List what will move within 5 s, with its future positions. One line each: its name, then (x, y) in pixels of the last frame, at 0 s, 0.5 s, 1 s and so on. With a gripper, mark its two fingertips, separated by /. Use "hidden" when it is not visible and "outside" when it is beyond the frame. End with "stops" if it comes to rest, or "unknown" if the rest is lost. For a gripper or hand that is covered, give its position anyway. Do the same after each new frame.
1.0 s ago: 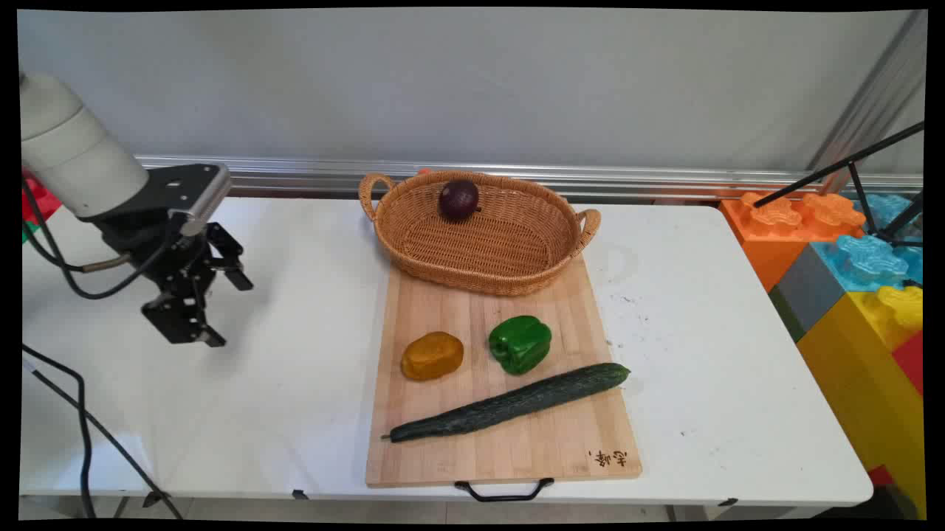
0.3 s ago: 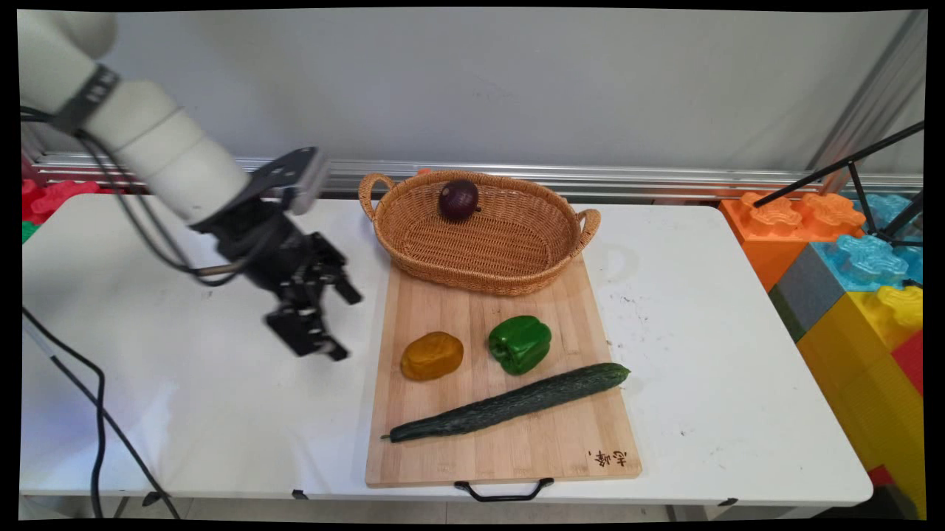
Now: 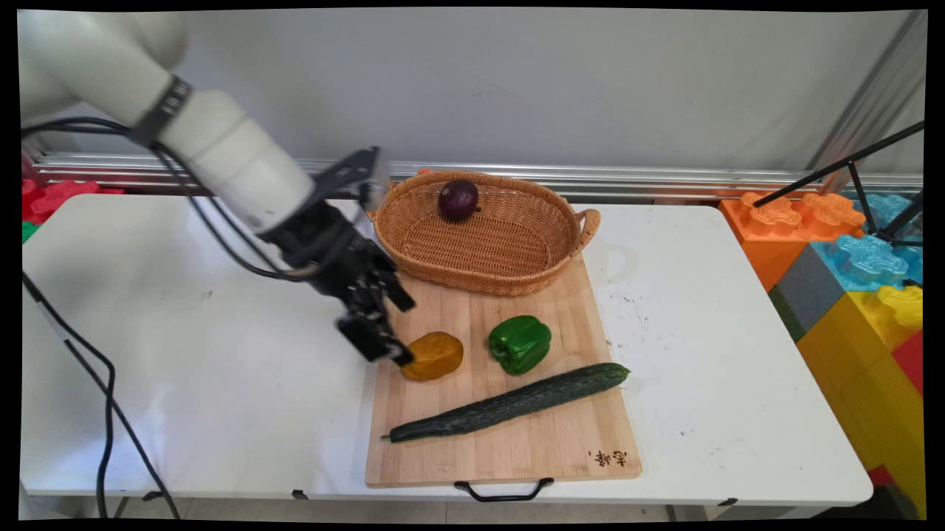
dark green cucumber: (509, 404) (509, 404) (509, 404) (510, 405) (513, 407) (532, 378) (552, 295) (542, 208) (517, 171) (494, 192) (486, 207)
black robot gripper: (408, 360)/(411, 305) (453, 391)/(445, 338) (488, 418)/(474, 367) (495, 427)/(483, 389) (498, 426)/(491, 405) (514, 399)/(507, 376) (529, 319)/(522, 298) (515, 232)/(508, 214) (486, 192)/(480, 173) (460, 208)/(458, 189) (449, 221)/(449, 204)

